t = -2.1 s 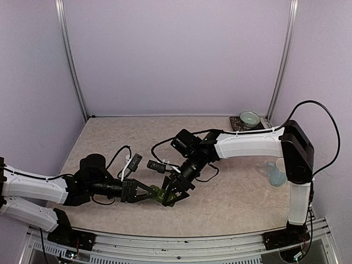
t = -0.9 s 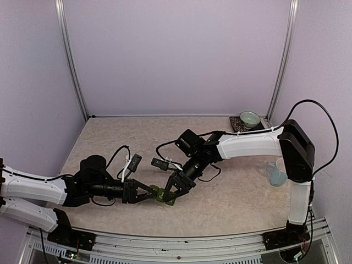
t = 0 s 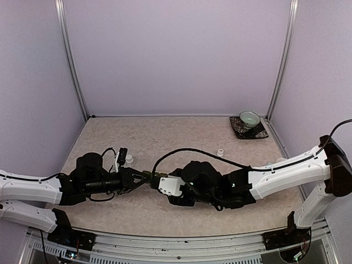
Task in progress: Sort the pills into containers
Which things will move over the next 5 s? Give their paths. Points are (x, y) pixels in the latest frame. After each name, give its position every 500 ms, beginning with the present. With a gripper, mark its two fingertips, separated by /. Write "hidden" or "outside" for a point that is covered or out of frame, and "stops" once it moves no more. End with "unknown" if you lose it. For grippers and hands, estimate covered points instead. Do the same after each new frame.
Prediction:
green pill organizer: (155, 178) (154, 175) (152, 172) (149, 170) (146, 168) (152, 171) (153, 170) (154, 169) stops
robot's left gripper: (146, 179)/(149, 177) (145, 174)/(147, 171) (143, 173)/(145, 170) (141, 172)/(143, 169) (137, 171)/(138, 167) (143, 171)/(143, 168) (146, 171)/(145, 169) stops
robot's right gripper: (167, 192)/(171, 175) (165, 182)/(169, 170) (161, 179)/(163, 172) (159, 176)/(159, 175) (165, 176)/(174, 150) (165, 182)/(169, 156) (164, 185)/(165, 162) (164, 178)/(164, 162) (164, 180)/(163, 165) (163, 176)/(163, 163) (164, 176)/(163, 162)

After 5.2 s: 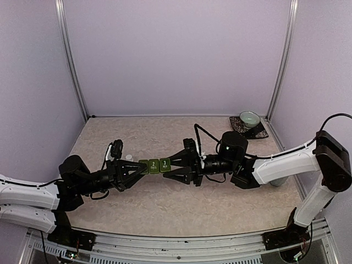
green pill organizer: (155, 166) (154, 166) (154, 168) (155, 170) (158, 175) (159, 176) (162, 177) (167, 180) (176, 178) (176, 183) (175, 186)
robot's left gripper: (147, 169)/(146, 166) (147, 168)/(145, 165) (147, 171)/(146, 168) (148, 172)/(147, 169) (150, 178)/(150, 175) (150, 178)/(151, 176) (152, 177)/(152, 174) (156, 181)/(159, 177) (167, 179)/(169, 175) (166, 181)/(171, 177) (161, 184)/(173, 175)
robot's right gripper: (164, 175)/(163, 164) (164, 179)/(162, 161) (163, 177)/(164, 157) (166, 173)/(167, 154) (163, 160)/(166, 144) (162, 164)/(167, 150) (164, 160)/(171, 145) (183, 141)/(194, 125) (198, 151)/(213, 139) (207, 150)/(223, 141) (214, 150)/(231, 143)

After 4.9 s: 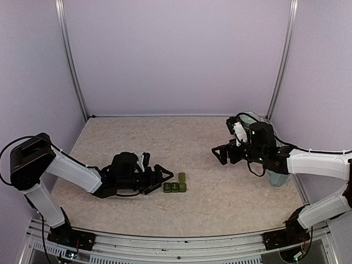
small white pill bottle: (220, 155) (220, 155) (220, 155) (220, 155) (220, 155) (220, 155) (219, 155) (207, 157) (201, 174) (198, 177) (198, 179)
white bottle cap: (221, 151) (221, 151) (221, 151) (221, 151) (221, 151) (221, 151) (220, 151) (208, 153) (203, 169) (201, 172) (200, 173)
robot's left gripper: (161, 184)/(173, 175) (156, 179)/(170, 169) (141, 164)/(155, 154) (122, 159)/(139, 151) (114, 158)/(132, 152) (114, 156)/(132, 150) (115, 155)/(132, 148) (134, 151)/(153, 152) (172, 148)/(192, 157) (188, 159)/(206, 170) (190, 166)/(206, 176)
robot's right gripper: (213, 150)/(230, 142) (217, 155)/(233, 149) (214, 160)/(228, 156) (213, 160)/(228, 155) (214, 159)/(229, 154) (217, 157)/(227, 153) (217, 157)/(221, 155) (205, 161)/(207, 157) (201, 179)/(201, 174) (198, 182)/(198, 176) (198, 184)/(198, 178)

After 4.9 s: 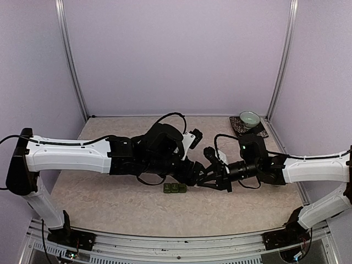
small white pill bottle: (198, 179) (198, 179) (198, 178) (198, 178) (194, 176) (192, 162) (199, 161) (201, 163) (199, 164) (197, 159) (196, 157)
white bottle cap: (200, 173) (200, 174) (200, 173) (198, 173) (195, 171) (189, 156) (196, 155) (198, 157) (196, 159) (193, 154) (192, 152)
robot's left gripper: (190, 164)/(207, 174) (193, 167)/(205, 175) (196, 169)/(204, 175) (198, 171)/(204, 175) (194, 168)/(200, 172) (190, 152)/(194, 155) (196, 151)/(200, 155) (198, 153)/(202, 157) (197, 155)/(200, 159) (194, 153)/(198, 156) (187, 151)/(201, 155)
robot's right gripper: (198, 183)/(198, 178) (198, 184)/(198, 178) (198, 183)/(198, 177) (198, 182)/(199, 177) (198, 181)/(200, 167) (204, 185)/(203, 169) (206, 178)/(199, 164) (202, 169)/(196, 160) (198, 169)/(195, 164) (196, 167)/(193, 161) (195, 157)/(196, 151)

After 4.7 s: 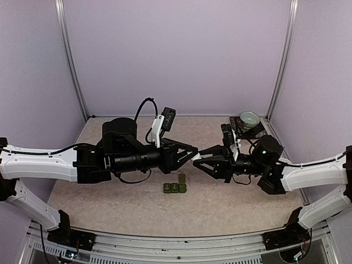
white bottle cap: (193, 152) (192, 152) (189, 153) (188, 152) (193, 145) (190, 149) (188, 153) (189, 150) (190, 147) (191, 146) (193, 147)
robot's left gripper: (192, 149)/(197, 151) (184, 147)/(202, 152) (190, 141)/(204, 147) (195, 143)/(206, 151) (194, 144)/(203, 152) (187, 142)/(197, 150) (190, 146)/(201, 154) (194, 145)/(204, 154) (193, 143)/(203, 151) (193, 143)/(200, 148) (194, 145)/(198, 147)
robot's right gripper: (194, 162)/(193, 156) (195, 157)/(197, 151) (190, 164)/(191, 158) (189, 162)/(190, 156) (193, 156)/(195, 150) (199, 149)/(201, 144) (189, 165)/(189, 159) (186, 164)/(187, 158) (191, 156)/(193, 151) (193, 156)/(194, 150) (194, 157)/(196, 151)

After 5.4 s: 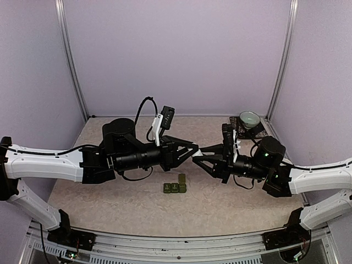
small white pill bottle: (196, 153) (195, 157) (195, 154) (197, 162) (194, 178) (188, 187) (185, 187) (188, 188) (189, 188) (189, 186) (190, 185)
white bottle cap: (193, 147) (190, 152) (183, 139) (173, 138) (162, 152) (156, 155) (151, 154) stops
robot's left gripper: (193, 145)/(197, 147) (189, 148)/(193, 149) (183, 129)/(188, 128) (174, 137)/(179, 136) (164, 150)/(169, 150) (158, 152)/(163, 152) (154, 151)/(158, 151) (153, 151)/(157, 151) (153, 152)/(157, 152) stops
robot's right gripper: (194, 158)/(196, 152) (192, 161)/(194, 155) (191, 156)/(194, 151) (194, 167)/(197, 161) (192, 184)/(194, 179) (185, 190)/(188, 185) (182, 190)/(185, 185) (186, 193)/(188, 188) (187, 190)/(189, 185) stops

